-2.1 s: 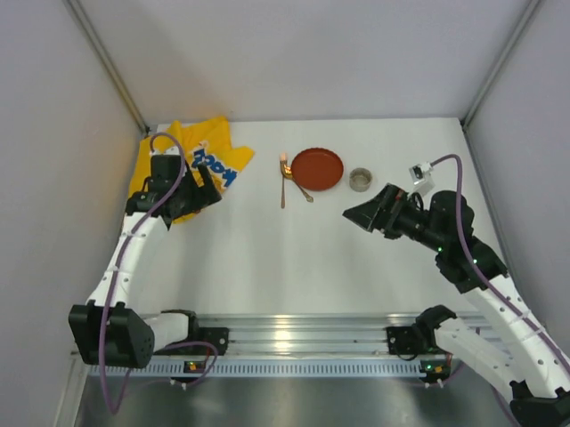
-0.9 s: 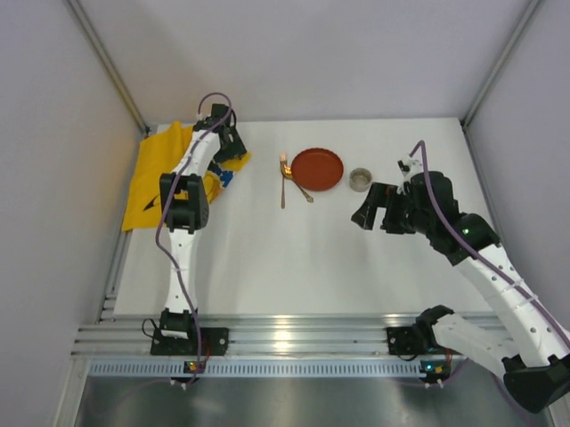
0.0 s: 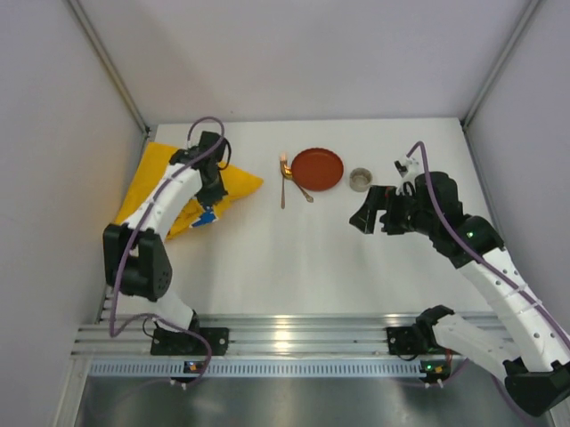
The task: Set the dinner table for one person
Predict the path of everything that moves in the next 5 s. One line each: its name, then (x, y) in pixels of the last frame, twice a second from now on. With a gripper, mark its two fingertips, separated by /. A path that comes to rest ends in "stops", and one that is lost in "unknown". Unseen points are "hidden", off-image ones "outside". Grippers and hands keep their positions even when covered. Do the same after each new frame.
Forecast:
yellow Pikachu placemat: (181, 192) (243, 242) (251, 244) (251, 244) (251, 244) (272, 246) (276, 251) (276, 251) (281, 251) (290, 253) (292, 254)
robot's left gripper: (215, 205)/(215, 205) (291, 248)/(321, 247) (262, 213)/(294, 204) (206, 257)/(236, 247) (200, 264)/(221, 252) (213, 271)/(230, 261) (231, 249)/(254, 236) (234, 189)/(257, 178) (271, 176)/(290, 172) (274, 183)/(287, 183) (282, 178)/(282, 178)
robot's right gripper: (352, 219)/(380, 218) (353, 223)/(382, 220) (340, 243)/(367, 248) (318, 223)/(338, 233) (317, 231)/(321, 233) (362, 206)/(368, 208) (351, 208)/(380, 214) (328, 255)/(328, 255) (347, 265)/(347, 265) (361, 264)/(361, 264) (368, 251)/(369, 251)

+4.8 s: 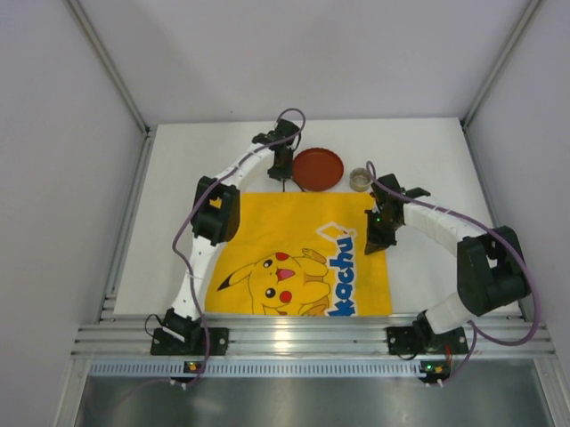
gold fork: (283, 180) (274, 177) (249, 161) (223, 249) (230, 258) stops
gold spoon: (297, 182) (297, 181) (297, 181) (297, 181) (297, 181) (297, 181) (297, 181) (297, 181) (297, 181) (272, 142) (329, 233)
robot's left gripper: (279, 180)/(284, 180) (273, 171)/(273, 171) (248, 158)/(248, 158) (224, 246)/(224, 246) (229, 256)/(234, 255) (243, 183)/(263, 182) (270, 171)/(282, 169) (283, 170)/(289, 168) (285, 170)/(285, 170) (258, 133)/(258, 133) (320, 210)/(320, 210)
robot's right gripper: (367, 252)/(367, 252) (362, 248)/(381, 250) (358, 237)/(389, 239) (360, 244)/(390, 246) (360, 246)/(390, 247) (361, 245)/(391, 246) (367, 234)/(398, 236) (369, 233)/(401, 236) (369, 234)/(401, 237) (367, 235)/(398, 237) (370, 229)/(402, 231)

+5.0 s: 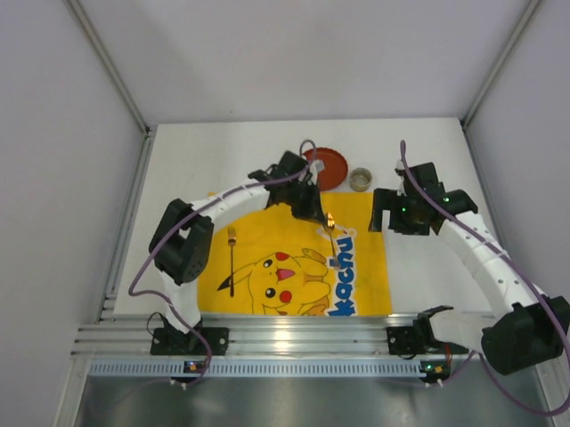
gold spoon: (333, 240) (352, 263) stops
small grey cup: (360, 180) (360, 180) (360, 180) (360, 180) (360, 180) (360, 180) (360, 179) (363, 176) (363, 171) (345, 198) (341, 215)
robot's left gripper: (324, 221)/(324, 221) (350, 247)/(350, 247) (351, 245)/(352, 245) (351, 228)/(358, 229) (293, 173)/(297, 172) (269, 186)/(272, 185) (254, 186)/(256, 186) (253, 187)/(255, 187) stops
robot's right gripper: (371, 228)/(403, 231) (374, 242)/(405, 245) (373, 242)/(404, 245) (373, 242)/(404, 245) (363, 185)/(393, 192) (361, 163)/(386, 170) (364, 175)/(381, 178) (370, 182)/(372, 182) (375, 168)/(376, 168) (348, 202)/(350, 202) (350, 218)/(352, 218)

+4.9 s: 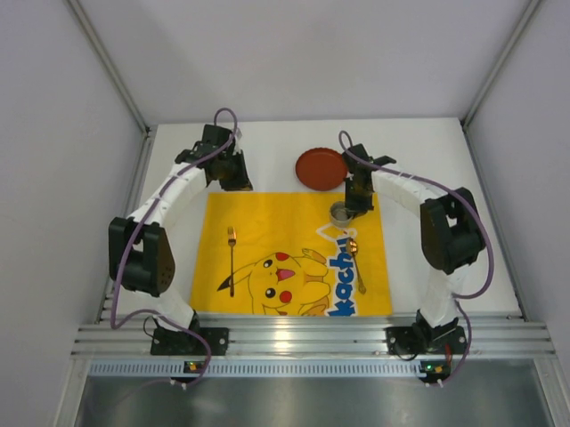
red-brown plate: (322, 169) (322, 169) (322, 169) (322, 169) (320, 169) (320, 169) (320, 168) (319, 165) (305, 177) (296, 222) (295, 250)
robot's left gripper: (250, 189)/(252, 188) (251, 177)/(252, 177) (266, 152)/(270, 150) (301, 170)/(309, 167) (300, 168)/(307, 166) (286, 154)/(293, 151) (295, 171)/(300, 169) (299, 171)/(299, 171) (280, 157)/(280, 157) (262, 235)/(262, 235) (269, 249)/(269, 249)
robot's right gripper: (350, 217)/(351, 217) (343, 220)/(366, 221) (364, 199)/(393, 204) (398, 216)/(428, 223) (395, 217)/(424, 224) (390, 209)/(418, 217) (388, 210)/(416, 218) (387, 210)/(415, 218) (387, 203)/(418, 210) (387, 203)/(418, 212) (389, 218)/(420, 228)

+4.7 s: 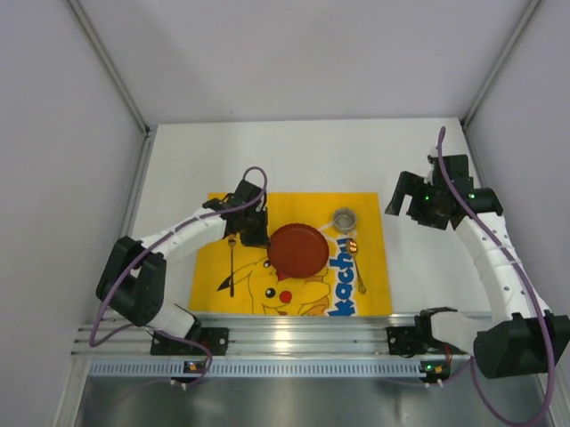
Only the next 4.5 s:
robot's left gripper: (269, 247)/(269, 247) (261, 247)/(264, 247) (190, 224)/(219, 215) (181, 237)/(208, 230) (189, 211)/(216, 209) stops
robot's right gripper: (388, 211)/(419, 221) (389, 221)/(420, 231) (388, 223)/(419, 233) (388, 216)/(417, 224) (385, 215)/(414, 222) (385, 232)/(414, 227) (389, 204)/(419, 200) (390, 201)/(420, 198) stops

